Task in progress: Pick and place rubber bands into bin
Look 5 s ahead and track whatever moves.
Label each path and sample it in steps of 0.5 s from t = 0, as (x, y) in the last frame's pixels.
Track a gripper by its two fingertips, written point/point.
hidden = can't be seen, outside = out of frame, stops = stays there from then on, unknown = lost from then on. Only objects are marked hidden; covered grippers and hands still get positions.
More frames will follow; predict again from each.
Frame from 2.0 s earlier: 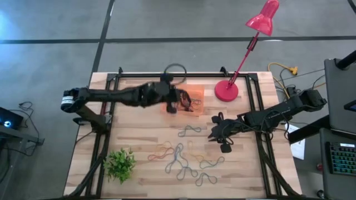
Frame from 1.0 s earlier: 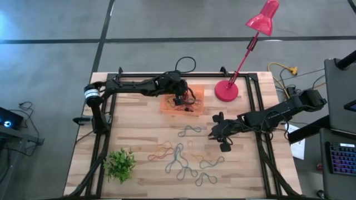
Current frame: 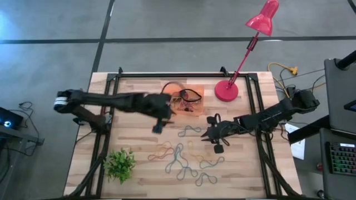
blue-grey rubber band: (189, 131) (189, 131) (189, 131) (189, 131) (189, 131) (189, 131) (189, 135) (191, 117) (190, 102) stops
robot's left gripper: (177, 113)/(175, 120) (160, 123)/(159, 131) (151, 123)/(150, 131) (150, 122)/(149, 130) (151, 122)/(150, 130) (151, 122)/(150, 130) (151, 121)/(150, 129) (151, 121)/(150, 129) (151, 122)/(151, 129) (154, 123)/(153, 130) (155, 123)/(154, 131)
robot's right gripper: (201, 140)/(200, 138) (192, 137)/(191, 133) (190, 132)/(190, 127) (191, 131)/(192, 127) (192, 132)/(192, 128) (193, 133)/(193, 133) (192, 133)/(192, 132) (193, 112)/(193, 112) (193, 95)/(193, 95) (190, 97)/(190, 96) (189, 113)/(189, 109)

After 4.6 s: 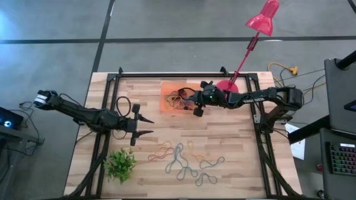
robot's right gripper: (189, 98)/(189, 97) (190, 120)/(190, 115) (199, 148)/(198, 145) (203, 159)/(203, 157) (204, 162)/(204, 158) (203, 163)/(203, 159) (204, 160)/(204, 160) (203, 150)/(203, 150) (194, 129)/(194, 129) (193, 101)/(193, 101) (191, 88)/(191, 88)

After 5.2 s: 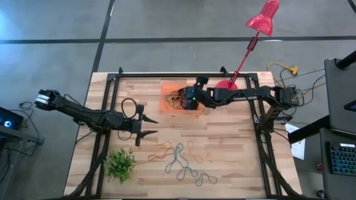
blue-grey rubber band: (174, 159) (174, 159) (174, 159) (174, 159) (174, 159) (174, 159) (174, 159) (174, 159) (174, 159) (176, 153) (182, 140)
robot's left gripper: (159, 123)/(158, 131) (159, 123)/(158, 131) (166, 133)/(164, 140) (176, 142)/(173, 148) (180, 143)/(178, 149) (188, 143)/(185, 149) (183, 146)/(180, 151) (178, 145)/(176, 151) (176, 148)/(176, 148) (180, 143)/(180, 143) (186, 132)/(186, 132)
robot's right gripper: (191, 88)/(191, 88) (187, 98)/(188, 95) (189, 115)/(188, 109) (203, 129)/(203, 124) (211, 130)/(212, 124) stops

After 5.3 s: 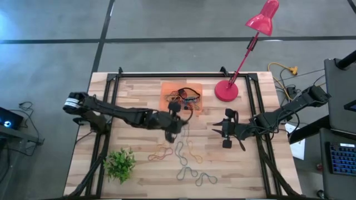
blue-grey rubber band: (186, 131) (183, 103) (179, 99) (177, 101) stops
robot's left gripper: (188, 122)/(188, 122) (184, 93)/(184, 93) (179, 87)/(179, 87) (177, 93)/(177, 98) (171, 121)/(170, 126) (172, 137)/(170, 142) (178, 145)/(175, 150) (182, 143)/(179, 148) (182, 132)/(181, 138) (182, 142)/(180, 147) (182, 145)/(180, 150)

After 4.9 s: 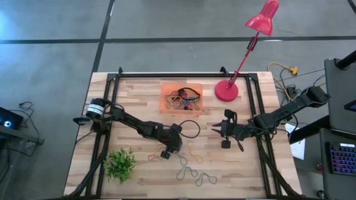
blue-grey rubber band: (181, 153) (181, 153) (181, 154) (179, 156) (179, 158) (179, 158) (179, 158) (179, 158) (179, 157) (180, 149) (181, 129)
robot's left gripper: (181, 145)/(179, 150) (184, 135)/(183, 140) (183, 136)/(182, 142) (180, 145)/(178, 150) (180, 147)/(178, 152) (178, 150)/(176, 155) (178, 150)/(175, 155) (177, 151)/(176, 154) (177, 148)/(177, 148) (181, 138)/(181, 138) (182, 124)/(182, 124)

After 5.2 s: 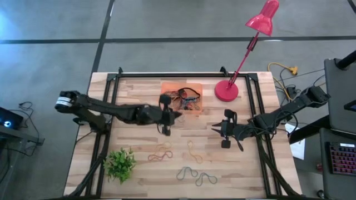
blue-grey rubber band: (181, 118) (178, 96) (177, 94) (177, 98) stops
robot's left gripper: (182, 114)/(182, 114) (180, 85)/(180, 85) (179, 87)/(179, 87) (179, 91)/(179, 95) (173, 115)/(172, 121) (172, 126)/(170, 133) (170, 128)/(168, 135) (167, 127)/(165, 134) stops
robot's right gripper: (211, 128)/(212, 126) (212, 128)/(212, 126) (212, 128)/(212, 126) (211, 128)/(212, 126) (205, 139)/(205, 137) (201, 165)/(200, 163) (192, 172)/(190, 166) (187, 173)/(185, 166) (189, 166)/(189, 163) (189, 164)/(189, 164) (189, 158)/(189, 158)

